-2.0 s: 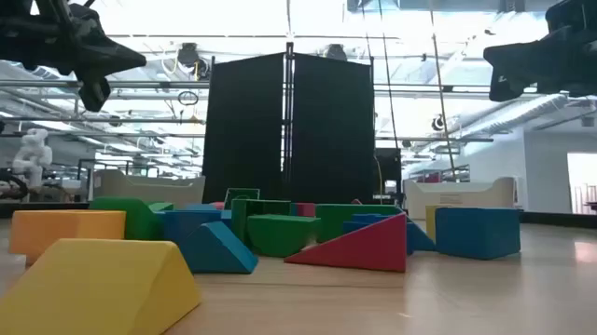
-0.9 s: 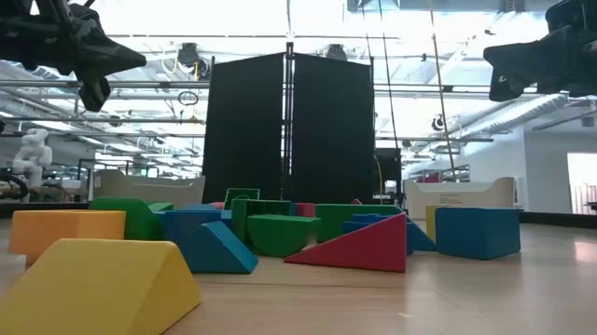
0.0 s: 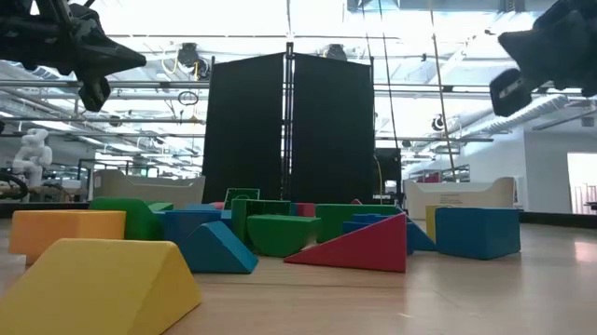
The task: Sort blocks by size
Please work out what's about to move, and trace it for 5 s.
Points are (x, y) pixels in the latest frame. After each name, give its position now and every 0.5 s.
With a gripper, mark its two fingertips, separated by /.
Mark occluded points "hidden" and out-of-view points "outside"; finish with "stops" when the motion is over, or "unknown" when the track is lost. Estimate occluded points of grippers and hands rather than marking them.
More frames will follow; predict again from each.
blue rectangular block: (478, 233) (478, 233) (478, 233) (478, 233) (478, 233) (478, 233) (478, 233) (478, 233) (478, 233) (478, 233) (508, 235)
small yellow cube: (445, 224) (445, 224) (445, 224) (445, 224) (445, 224) (445, 224) (445, 224) (445, 224) (445, 224) (445, 224) (466, 221)
robot's left gripper: (143, 60)/(143, 60) (143, 61)/(143, 61) (151, 37)/(151, 37) outside outside outside outside (197, 11)/outside (200, 63)/(194, 25) (197, 81)/(193, 45) (196, 85)/(193, 47)
robot's right gripper: (513, 38)/(513, 38) outside outside outside (493, 92)/(464, 116) (489, 97)/(459, 120) (456, 85)/(434, 111) (450, 89)/(424, 114) (553, 141)/(462, 154) (553, 235)/(445, 225) (537, 311)/(493, 295)

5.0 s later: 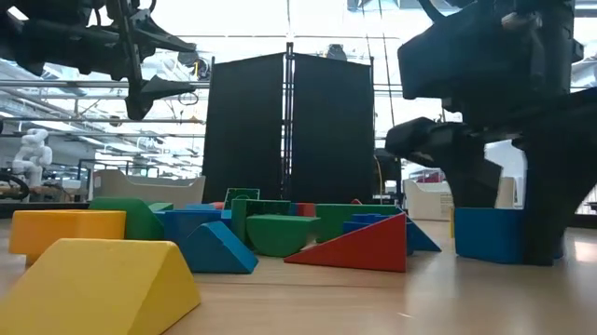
blue rectangular block: (508, 235) (379, 93) (447, 116) (461, 155) (456, 168) hidden hidden hidden hidden hidden hidden
white plastic bin: (149, 192) (149, 192) (149, 192) (149, 192) (149, 192) (150, 192) (151, 192) (176, 192) (181, 192) stops
robot's left gripper: (196, 85)/(193, 47) (196, 90)/(198, 54) (197, 86)/(203, 55) (178, 92)/(194, 74) (171, 121)/(190, 109) (157, 146)/(180, 146) (183, 182)/(206, 182) (229, 172)/(248, 163) (193, 139)/(215, 130) (159, 145)/(181, 131) (161, 182)/(180, 173)
robot's right gripper: (537, 311)/(493, 295) (371, 105)/(368, 106) (473, 135)/(480, 132) (458, 173)/(465, 171) (450, 180)/(460, 177) (445, 180)/(462, 175) (443, 179)/(457, 174) (431, 177)/(446, 175) (423, 175)/(439, 176) (413, 170)/(429, 171) (413, 170)/(429, 171)

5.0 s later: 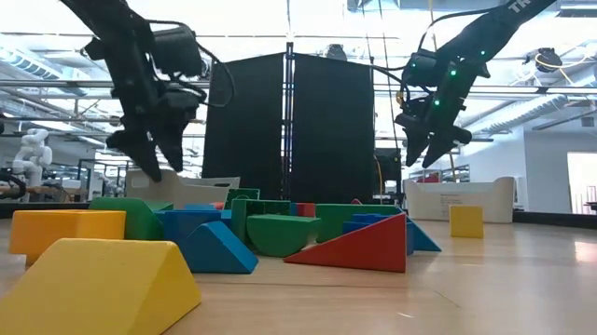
small yellow cube: (466, 221) (466, 221) (466, 221) (466, 221) (466, 221) (467, 222) (445, 214) (387, 193) (271, 116) (222, 147) hidden
white plastic bin: (181, 192) (184, 192) (190, 192) (196, 193) stops
robot's left gripper: (161, 182)/(180, 173) (159, 183)/(178, 182) (146, 179)/(164, 183) (174, 123)/(193, 115) (171, 88)/(188, 75) (168, 84)/(183, 70) (168, 83)/(183, 70) (168, 82)/(182, 69) (161, 67)/(177, 53) (157, 61)/(173, 45) (157, 61)/(173, 45)
robot's right gripper: (413, 170)/(429, 171) (413, 170)/(429, 171) (406, 167)/(419, 171) (402, 153)/(403, 166) (432, 159)/(455, 173) (449, 210)/(483, 223) (457, 259)/(483, 261) (420, 235)/(422, 236) (265, 129)/(265, 129) (215, 159)/(215, 159) (200, 135)/(215, 146)

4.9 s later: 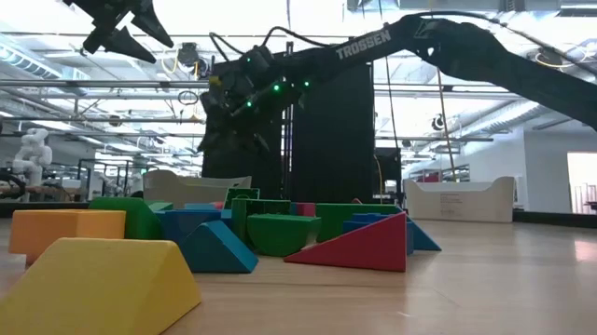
flat yellow-green block: hidden hidden hidden hidden hidden (413, 117) (435, 147) hidden hidden hidden hidden
robot's right gripper: (202, 146)/(213, 154) (231, 145)/(243, 156) (211, 200)/(225, 200) (227, 229)/(233, 228) (271, 162)/(275, 162) (388, 109)/(392, 108) (444, 162)/(450, 162) (438, 176)/(462, 175) (327, 119)/(336, 131) (298, 165)/(303, 170) (300, 217)/(301, 214)

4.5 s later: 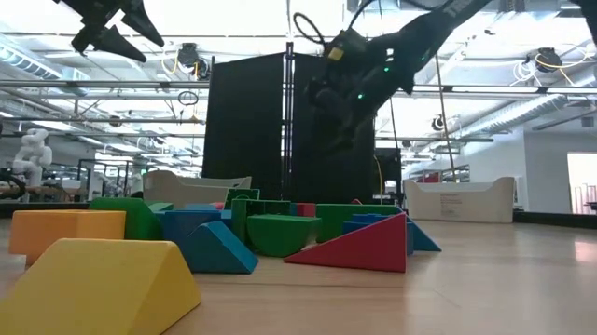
green toy brick: hidden hidden hidden (384, 160) (457, 167) hidden hidden hidden hidden hidden hidden
flat dark brick: hidden hidden hidden hidden hidden hidden hidden hidden hidden (397, 150) (435, 158)
robot's right gripper: (298, 165)/(303, 170) (300, 217)/(301, 214) (310, 218)/(311, 218) (436, 150)/(437, 149) (473, 171)/(482, 168) (354, 104)/(366, 117) (256, 142)/(267, 152) (263, 201)/(275, 202) (283, 230)/(289, 229) (358, 175)/(359, 174) (463, 164)/(466, 164)

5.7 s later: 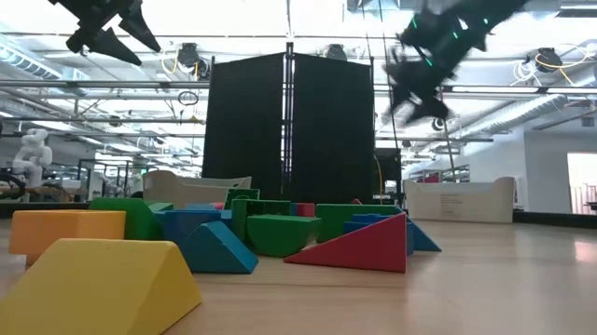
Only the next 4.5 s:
pink block: hidden hidden hidden hidden hidden hidden (353, 173) (447, 149) hidden hidden
robot's right gripper: (380, 120)/(391, 129) (326, 167)/(330, 175) (311, 198)/(320, 203) (310, 207)/(319, 209) (309, 229)/(320, 229) (327, 241)/(331, 240) (356, 169)/(362, 169) (450, 168)/(457, 167) (426, 174)/(452, 175) (343, 136)/(348, 150)

